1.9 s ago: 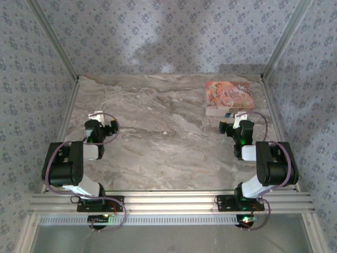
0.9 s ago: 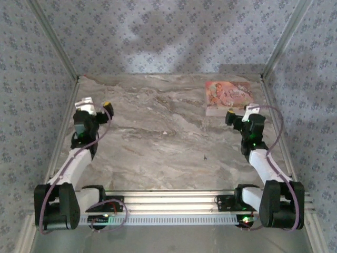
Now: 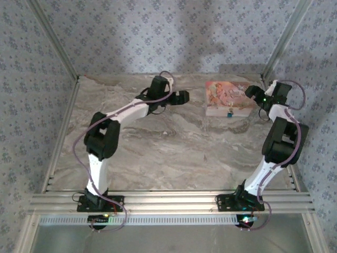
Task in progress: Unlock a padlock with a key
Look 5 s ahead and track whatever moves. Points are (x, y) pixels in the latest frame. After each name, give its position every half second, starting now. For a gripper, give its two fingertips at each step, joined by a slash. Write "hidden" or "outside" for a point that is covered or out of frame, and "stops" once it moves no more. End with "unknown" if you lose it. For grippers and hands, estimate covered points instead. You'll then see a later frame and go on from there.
pink illustrated box: (230, 99) (228, 99) (217, 99) (203, 104) (186, 110) (179, 112) stops
small blue padlock: (230, 114) (228, 114) (216, 115) (202, 120) (183, 126) (176, 128) stops
robot's left gripper: (174, 95)/(188, 94) (190, 97)/(201, 95) (194, 99)/(203, 97) (180, 107)/(189, 105) (158, 111)/(168, 108) (150, 109)/(164, 105) (138, 112)/(153, 108) (137, 120)/(152, 116) stops
robot's right gripper: (249, 90)/(261, 99) (242, 91)/(250, 97) (231, 94)/(238, 98) (218, 101)/(225, 103) (197, 111)/(204, 112) (197, 112)/(209, 115) (206, 129)/(219, 132) (205, 159)/(213, 162) (202, 157)/(208, 159) (202, 158)/(206, 159) (203, 157)/(203, 157)

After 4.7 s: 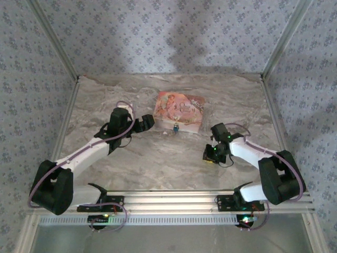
robot's left gripper: (137, 120)/(151, 116) (135, 120)/(150, 115) (136, 123)/(146, 113) (147, 119)/(150, 106) (162, 122)/(162, 107) (164, 119)/(163, 105) (163, 117)/(162, 107) (162, 116)/(161, 109) (161, 115)/(160, 111) stops
robot's right gripper: (204, 159)/(206, 159) (201, 155)/(202, 155) (194, 146)/(195, 146) (186, 124)/(186, 125) (170, 113)/(170, 113) (159, 116)/(159, 116) (159, 115)/(159, 115) (160, 117)/(161, 117) (161, 117)/(161, 117) stops

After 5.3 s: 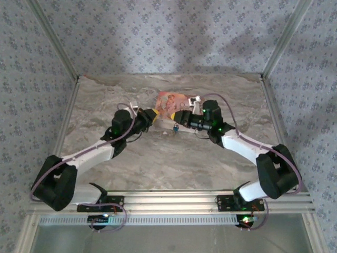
small silver key: hidden (160, 111) (160, 111) (160, 111) (162, 111) (177, 108) (187, 111) (187, 115) (183, 115) (179, 110) (178, 108)
robot's left gripper: (157, 110)/(157, 110) (158, 104)/(159, 104) (159, 105)/(160, 104) (159, 105)/(159, 104) (158, 105)/(159, 104) (147, 112)/(154, 107) (154, 131)/(163, 126) (158, 120)/(167, 114) (158, 116)/(167, 111) (154, 120)/(165, 119) (160, 127)/(170, 128)
robot's right gripper: (170, 115)/(173, 116) (166, 110)/(169, 110) (160, 112)/(162, 112) (159, 113)/(160, 113) (160, 112)/(160, 112) (178, 110)/(179, 110) (190, 113)/(190, 113) (190, 116)/(190, 116) (184, 119)/(184, 119) (180, 108)/(181, 108) (180, 108)/(180, 108)

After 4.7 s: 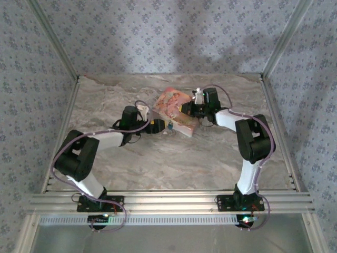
small blue padlock: (170, 125) (170, 125) hidden hidden hidden hidden (173, 131) stops
small silver key: (178, 108) (178, 108) (178, 108) (178, 108) (178, 108) (179, 107) (183, 120) (184, 134) (181, 137) (179, 133) (178, 131)
robot's left gripper: (155, 122)/(165, 121) (163, 125)/(173, 127) (166, 123)/(175, 124) (170, 124)/(175, 125) (170, 125)/(175, 126) (171, 125)/(174, 125) (173, 128)/(175, 128) stops
robot's right gripper: (180, 108)/(180, 108) (180, 108)/(180, 108) (180, 108)/(180, 108) (180, 108)/(180, 108) (180, 108)/(180, 108) (180, 108)/(180, 108) (186, 114)/(187, 114) (186, 137)/(186, 137) (182, 138)/(182, 138) (181, 135)/(182, 135) (180, 134)/(180, 134)

